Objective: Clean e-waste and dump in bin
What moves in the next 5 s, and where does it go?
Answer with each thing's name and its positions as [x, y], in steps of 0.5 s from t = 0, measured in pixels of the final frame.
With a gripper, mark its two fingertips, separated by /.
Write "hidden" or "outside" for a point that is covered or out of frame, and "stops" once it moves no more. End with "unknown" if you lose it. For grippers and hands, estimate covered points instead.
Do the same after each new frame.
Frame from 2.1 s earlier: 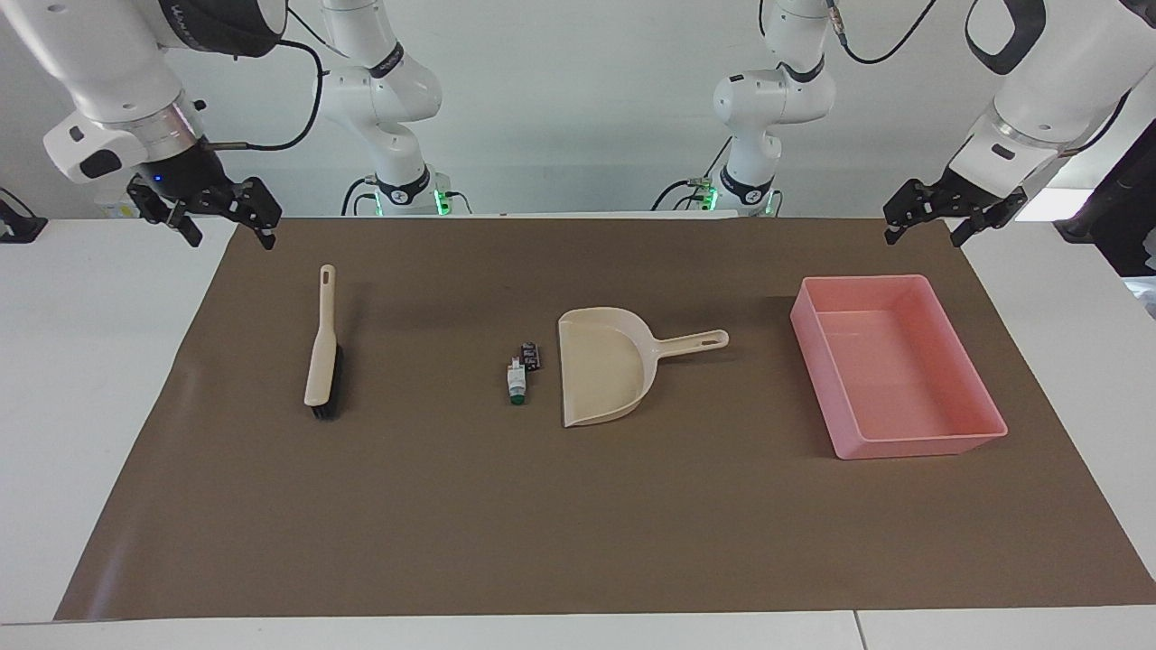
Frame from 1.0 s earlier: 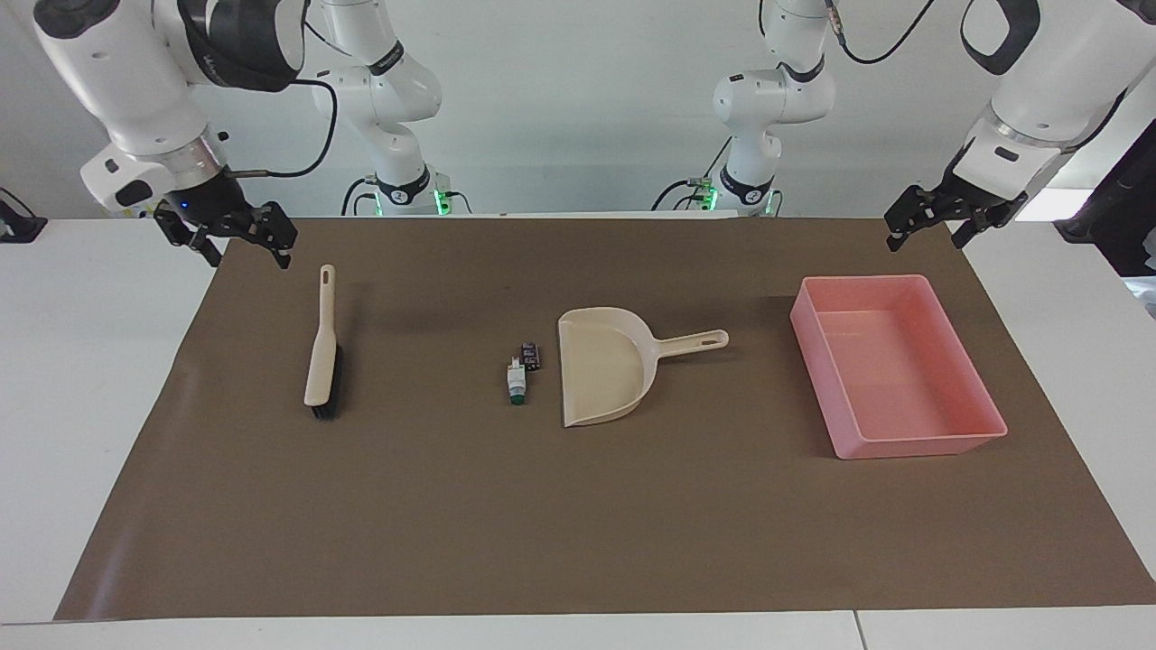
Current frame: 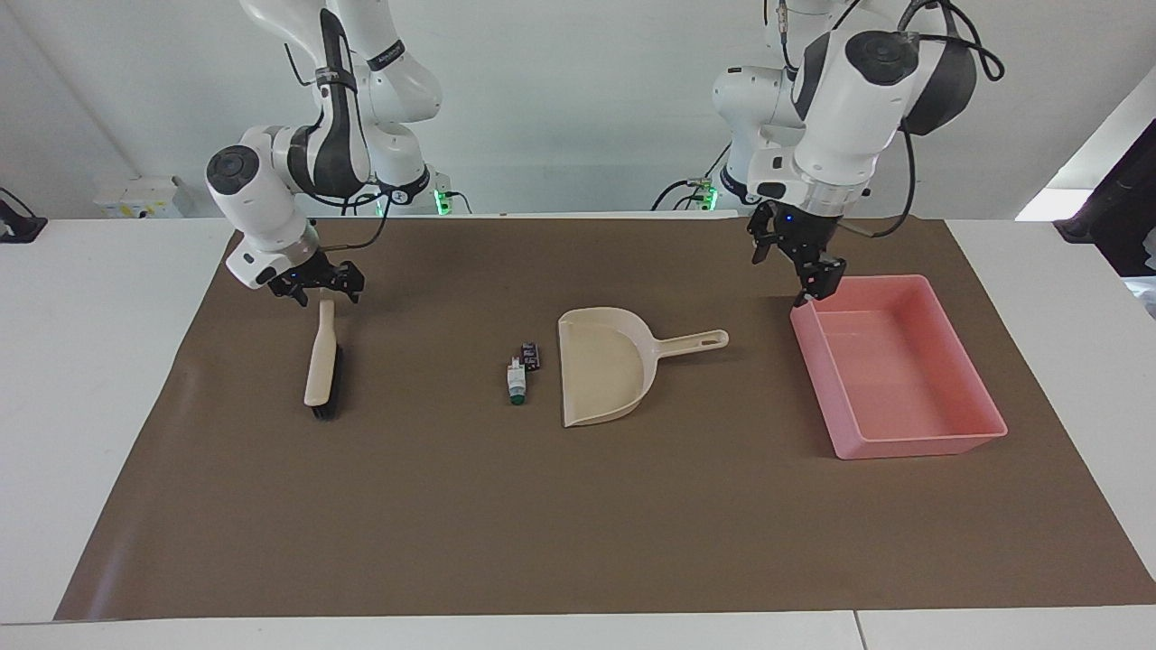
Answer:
beige hand brush: [323, 350] [323, 350] [323, 350] [323, 350] [331, 354] [388, 367] [443, 363] [467, 354] [488, 346] [537, 330] [584, 321]
small black electronic component: [531, 356] [531, 356] [531, 356] [531, 356] [531, 356] [531, 356] [531, 356] [531, 356] [535, 354] [561, 341] [605, 319]
white and green push-button switch: [517, 381] [517, 381] [517, 381] [517, 381] [517, 381] [517, 381] [517, 381] [517, 381] [528, 379] [575, 366] [630, 348]
robot's left gripper: [757, 264]/[796, 303] [689, 297]/[710, 336] [672, 318]/[688, 357] [665, 327]/[680, 366] [672, 341]/[679, 361] [679, 347]/[683, 360] [688, 338]/[694, 352] [680, 329]/[684, 343] stops
robot's right gripper: [305, 303]/[352, 300] [309, 302]/[349, 300] [315, 303]/[345, 302] [324, 304]/[338, 303] [329, 303]/[343, 303] [369, 314]/[384, 312] [428, 315]/[442, 312] [445, 306]/[458, 303] [452, 304]/[465, 301] [512, 285]/[524, 280] [565, 279]/[576, 274]

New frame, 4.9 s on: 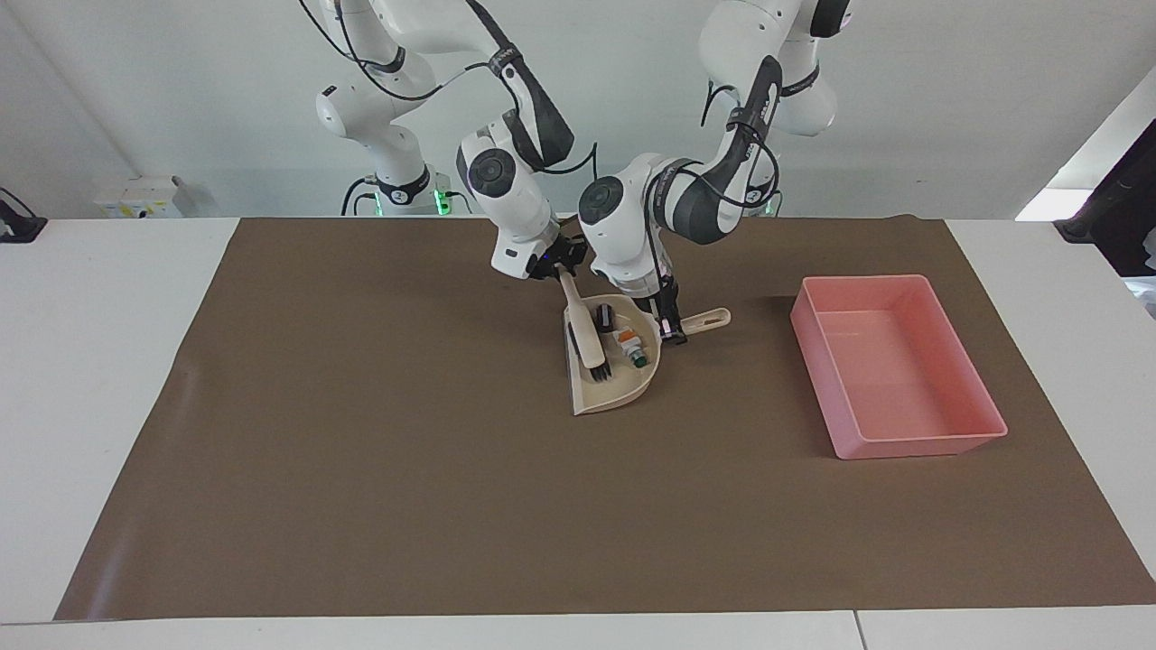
beige hand brush: [583, 321] [577, 322] [502, 324] [391, 333] [312, 354] [293, 358] [310, 357] [314, 356] stops
beige dustpan: [621, 348] [622, 353] [634, 359] [679, 350] [788, 349] [897, 344] [930, 337] [938, 330] [934, 313] [927, 306] [836, 315]
small black electronic component: [605, 318] [603, 322] [596, 328] [668, 320] [767, 318] [870, 310] [899, 305] hidden hidden [845, 343] [870, 333]
white and green push-button switch: [630, 347] [630, 353] [641, 357] [687, 352] [795, 348] [908, 337] [940, 331] [929, 333] [873, 347] [849, 388] [849, 388]
robot's left gripper: [678, 329]/[682, 343] [677, 338]/[680, 352] [691, 342]/[695, 355] [741, 337]/[747, 352] [857, 328]/[867, 342] [963, 307]/[978, 320] [1009, 299]/[1022, 312] [1022, 297]/[1031, 312] [1017, 271]/[1025, 288] [1030, 256]/[1039, 272] [942, 278]/[950, 294]
robot's right gripper: [561, 279]/[572, 275] [557, 276]/[568, 271] [489, 275]/[502, 272] [386, 279]/[401, 278] [313, 298]/[327, 299] [305, 304]/[319, 304] [317, 305]/[330, 305] [321, 305]/[334, 305] [319, 305]/[335, 305] [290, 301]/[340, 299] [244, 295]/[304, 293]

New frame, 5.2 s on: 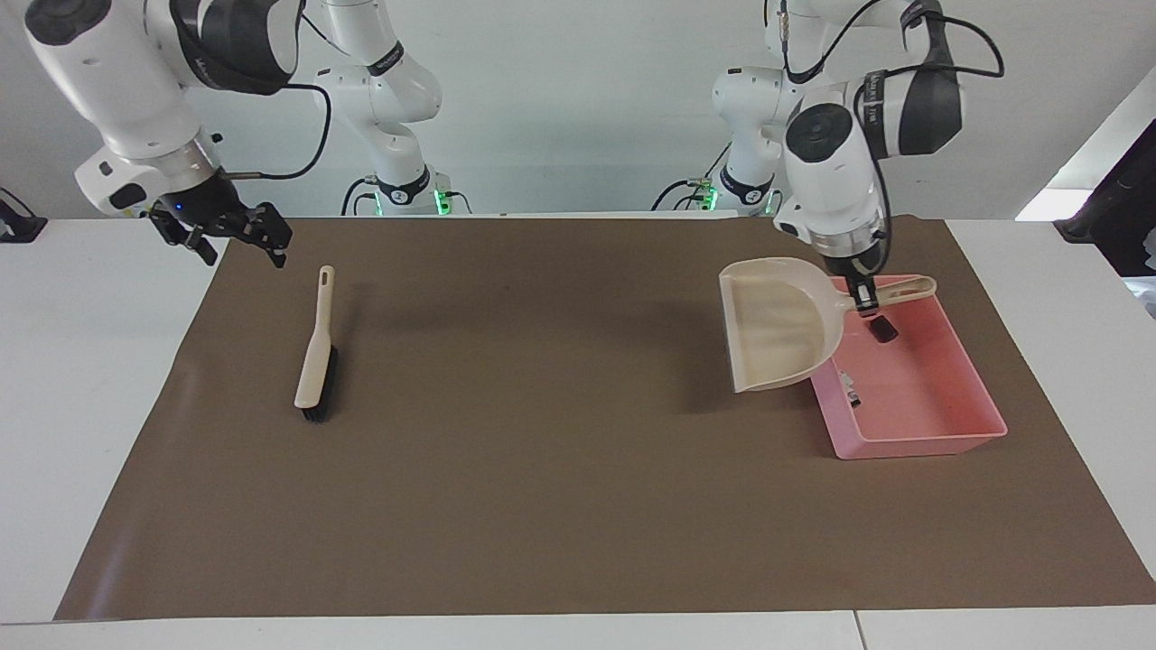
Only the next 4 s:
beige dustpan: [793, 320] [679, 335] [638, 349] [625, 358] stops
robot's left gripper: [873, 296]/[878, 312] [742, 318]/[744, 333] [690, 332]/[693, 346] [680, 343]/[682, 357] [684, 333]/[688, 354] [725, 302]/[763, 330] [789, 300]/[846, 307] [864, 283]/[921, 280] [908, 261]/[968, 256]

